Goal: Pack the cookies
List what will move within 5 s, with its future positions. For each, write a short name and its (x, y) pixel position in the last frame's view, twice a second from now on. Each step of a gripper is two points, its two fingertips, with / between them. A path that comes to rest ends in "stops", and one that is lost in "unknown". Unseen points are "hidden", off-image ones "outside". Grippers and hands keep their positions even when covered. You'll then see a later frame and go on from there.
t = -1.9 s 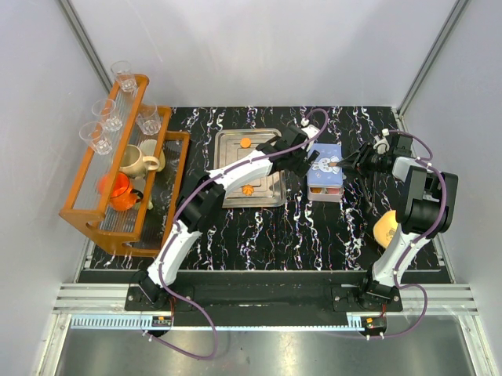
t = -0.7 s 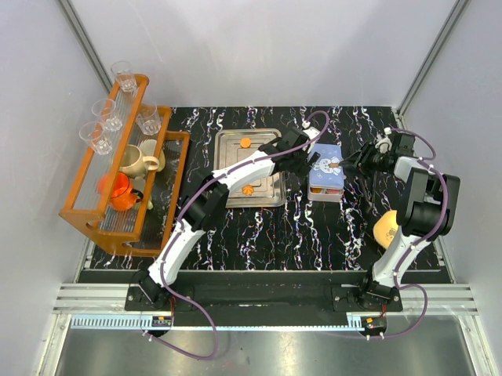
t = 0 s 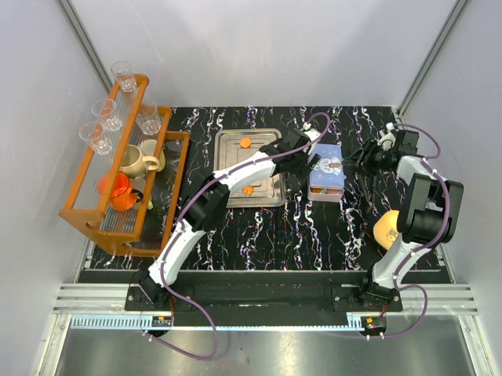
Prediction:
robot's left gripper: (288, 161)/(305, 174) (280, 165)/(297, 177) (272, 150)/(291, 162) (271, 136)/(290, 148) (277, 122)/(296, 136) (272, 126)/(291, 139) (271, 126)/(290, 139) (270, 126)/(289, 139) (269, 126)/(288, 139) (268, 128)/(287, 140) (267, 130)/(286, 142)
robot's right gripper: (343, 163)/(349, 168) (340, 158)/(348, 161) (329, 168)/(343, 163) (328, 182)/(340, 162) (330, 201)/(337, 177) (330, 197)/(336, 173) (329, 200)/(333, 176) (328, 200)/(331, 176) (328, 202)/(331, 180) (328, 201)/(331, 183) (328, 199)/(330, 184)

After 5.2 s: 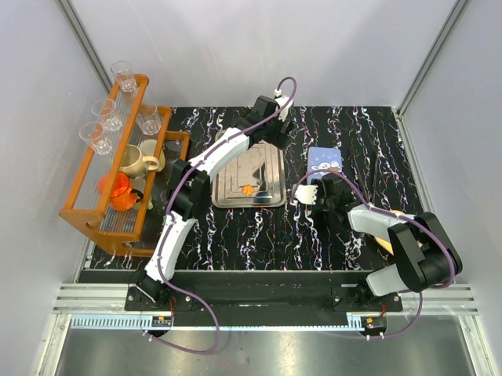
blue tin lid with rabbit picture: (324, 170) (324, 168) (323, 169) (323, 172) (323, 173) (323, 174) (320, 172) (317, 170) (315, 169) stops
rectangular cookie tin base: (324, 176) (324, 175) (323, 176) (322, 178) (322, 178) (322, 178) (320, 177) (317, 175) (315, 173) stops
robot's left gripper: (266, 130)/(285, 141) (263, 133)/(282, 144) (260, 133)/(279, 144) (257, 136)/(276, 146) (258, 134)/(277, 145) (262, 141)/(281, 151) (259, 141)/(278, 152) (256, 143)/(275, 153) (254, 146)/(273, 157) (251, 144)/(270, 154) (249, 143)/(269, 153)
robot's right gripper: (327, 197)/(329, 184) (325, 196)/(327, 185) (324, 198)/(326, 187) (324, 214)/(328, 192) (317, 190)/(331, 171) (327, 174)/(347, 169) (319, 174)/(336, 172) (316, 170)/(332, 169) (314, 168)/(330, 166) (310, 168)/(327, 166) (312, 162)/(330, 159)

